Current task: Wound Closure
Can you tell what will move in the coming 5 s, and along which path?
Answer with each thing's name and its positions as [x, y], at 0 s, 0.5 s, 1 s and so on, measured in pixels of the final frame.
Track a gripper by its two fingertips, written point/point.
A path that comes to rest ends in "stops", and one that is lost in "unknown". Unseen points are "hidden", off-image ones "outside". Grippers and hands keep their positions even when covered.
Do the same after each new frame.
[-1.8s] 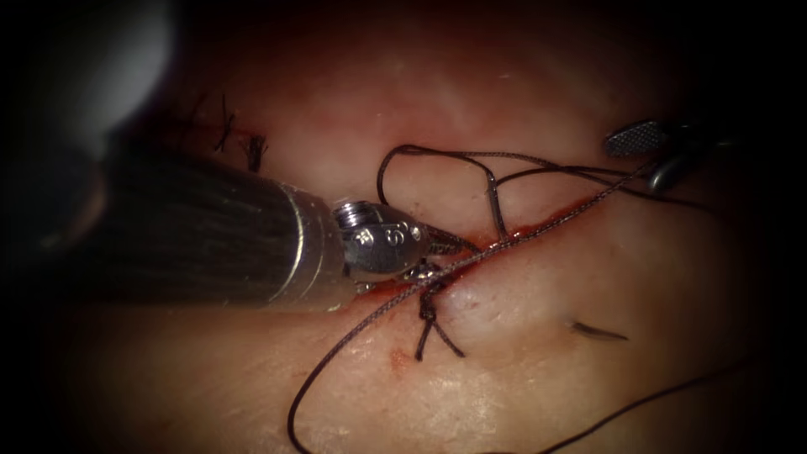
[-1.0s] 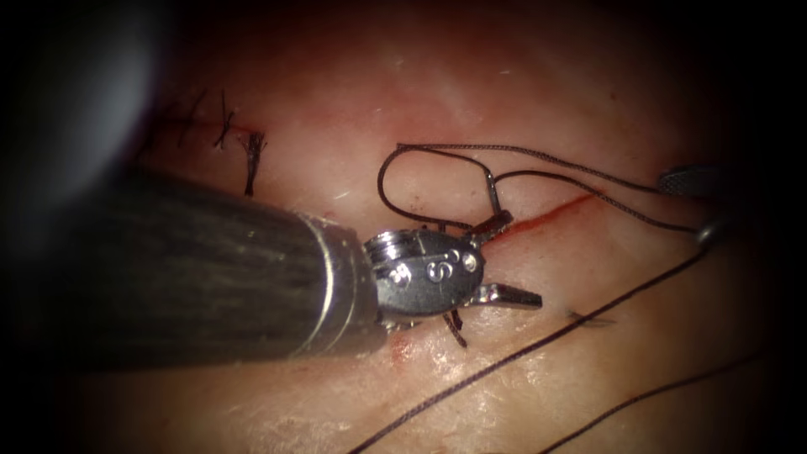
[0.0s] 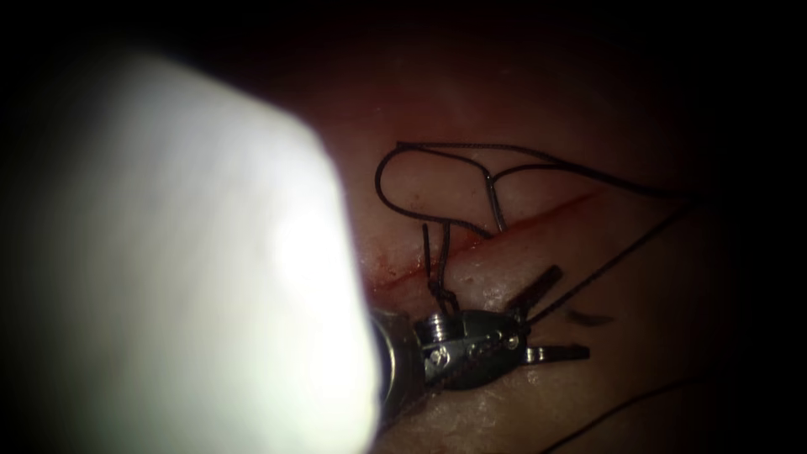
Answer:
curved suture needle: [525, 272] [548, 316] [571, 360] [574, 391] [520, 389] [429, 292] [350, 65] [318, 122] [357, 174] [357, 172] [212, 220]
black suture thread: [545, 281] [556, 285] [567, 289] [575, 290] [570, 291] [541, 279] [492, 225] [454, 245] [460, 265] [460, 265] [444, 276]
left gripper: [557, 269]/[588, 352] [583, 314]/[601, 373] [609, 359]/[615, 395] [616, 406]/[620, 435] [556, 411]/[554, 437] [471, 312]/[471, 343] [391, 77]/[398, 106] [397, 143]/[402, 174] [429, 195]/[438, 223] [429, 190]/[438, 218] [272, 247]/[276, 270]
right gripper: outside outside outside outside [684, 224]/[715, 282] [666, 244]/[703, 310] [650, 259]/[687, 328] [638, 270]/[677, 339] [549, 367]/[576, 443] [409, 422]/[435, 452] [473, 338]/[489, 422]

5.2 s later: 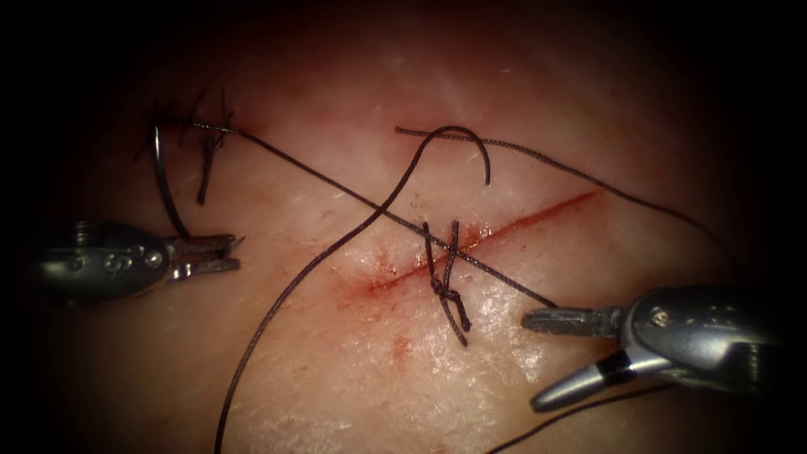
curved suture needle: [178, 217] [209, 232] [240, 246] [279, 288] [255, 242] [190, 227] [194, 214] [197, 202] [192, 210] [189, 216] [199, 227]
black suture thread: [439, 277] [449, 281] [459, 285] [493, 277] [460, 259] [434, 250] [438, 241] [443, 235] [444, 239] [444, 240] [452, 245]
left gripper: [236, 241]/[240, 264] [270, 260]/[276, 284] [304, 280]/[312, 305] [345, 328]/[352, 354] [320, 271]/[328, 299] [248, 255]/[257, 279] [256, 239]/[266, 264] [264, 226]/[276, 252] [261, 236]/[271, 263] [259, 241]/[269, 270] [267, 254]/[277, 282]
right gripper: [523, 320]/[533, 405] [569, 330]/[576, 383] [616, 340]/[620, 362] [706, 421]/[709, 430] [706, 358]/[712, 367] [540, 405]/[543, 410] [503, 404]/[507, 409] [467, 399]/[471, 404] [568, 336]/[553, 390] [586, 300]/[564, 367] [586, 316]/[574, 356]

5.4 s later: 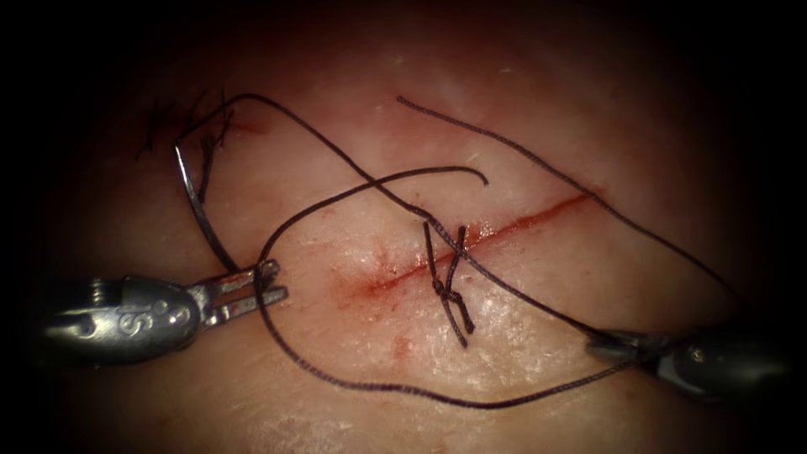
curved suture needle: [208, 237] [245, 280] [208, 251] [129, 232] [129, 228] [166, 229] [191, 232] [206, 237] [223, 242] [220, 242] [216, 242]
black suture thread: [460, 250] [509, 228] [479, 233] [450, 233] [445, 233] [449, 233] [455, 237] [460, 242] [458, 243] [446, 237] [439, 235]
left gripper: [276, 266]/[286, 293] [313, 313]/[322, 339] [272, 284]/[282, 310] [188, 253]/[199, 279] [189, 249]/[200, 275] [229, 252]/[241, 277] [255, 256]/[267, 282] [271, 262]/[282, 289] [290, 267]/[300, 293] stops
right gripper: [588, 337]/[586, 349] outside outside [691, 327]/[676, 401] [652, 297]/[641, 367] [591, 280]/[582, 348] [574, 305]/[568, 352] [584, 344]/[583, 356] outside outside outside

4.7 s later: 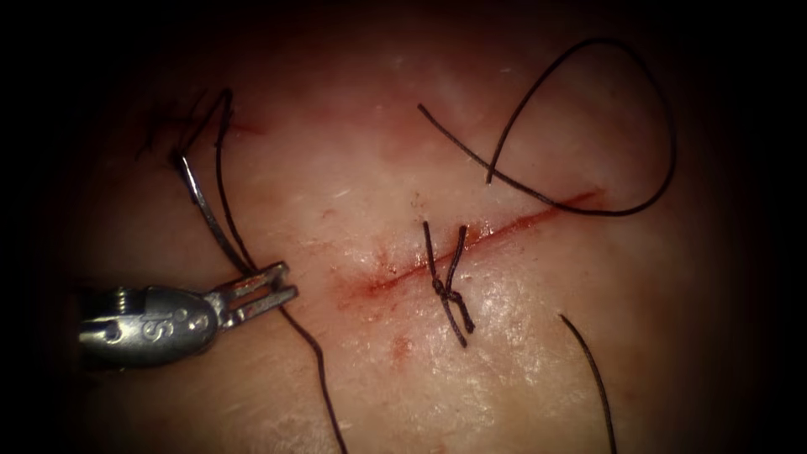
black suture thread: [441, 235] [438, 235] [436, 235] [436, 235] [431, 235] [416, 238] [403, 248] [391, 259] stops
right gripper: outside outside outside [605, 276]/[599, 346] [566, 283]/[561, 352] [544, 308]/[542, 355] [550, 342]/[549, 354] outside outside outside outside

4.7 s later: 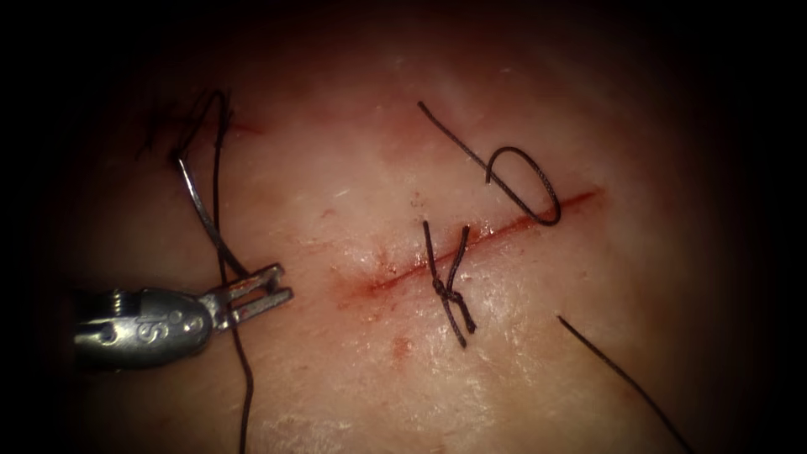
right gripper: outside outside [664, 267]/[658, 339] [604, 283]/[597, 353] [605, 327]/[600, 382] [643, 386]/[640, 414] [666, 421]/[664, 434] outside outside outside outside

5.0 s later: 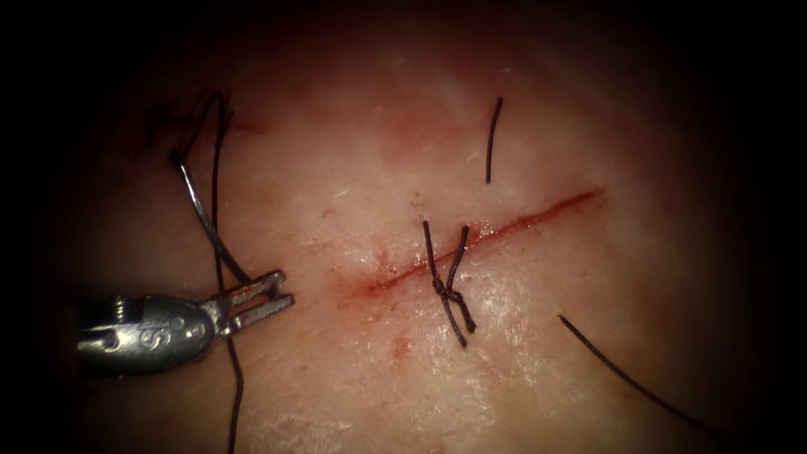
curved suture needle: [216, 248] [220, 248] [225, 249] [232, 250] [227, 251] [227, 251] [227, 251] [242, 243] [266, 230] [290, 217] [302, 185]
black suture thread: [377, 261] [378, 262] [380, 262] [382, 262] [383, 259] [385, 247] [387, 237] [390, 232] [393, 230] stops
left gripper: [282, 274]/[293, 299] [287, 274]/[297, 299] [292, 274]/[303, 299] [299, 275]/[310, 301] [295, 277]/[306, 303] [295, 277]/[306, 303] [296, 277]/[307, 303] [311, 269]/[322, 294] [336, 254]/[347, 280] [361, 240]/[371, 265] [367, 200]/[380, 239]
right gripper: outside outside [660, 155]/[642, 210] [508, 106]/[490, 150] [478, 103]/[476, 110] [480, 55]/[477, 63] [481, 25]/[478, 33] [532, 57]/[524, 73] [614, 125]/[600, 156] [696, 193]/[675, 238] [710, 212]/[687, 260]

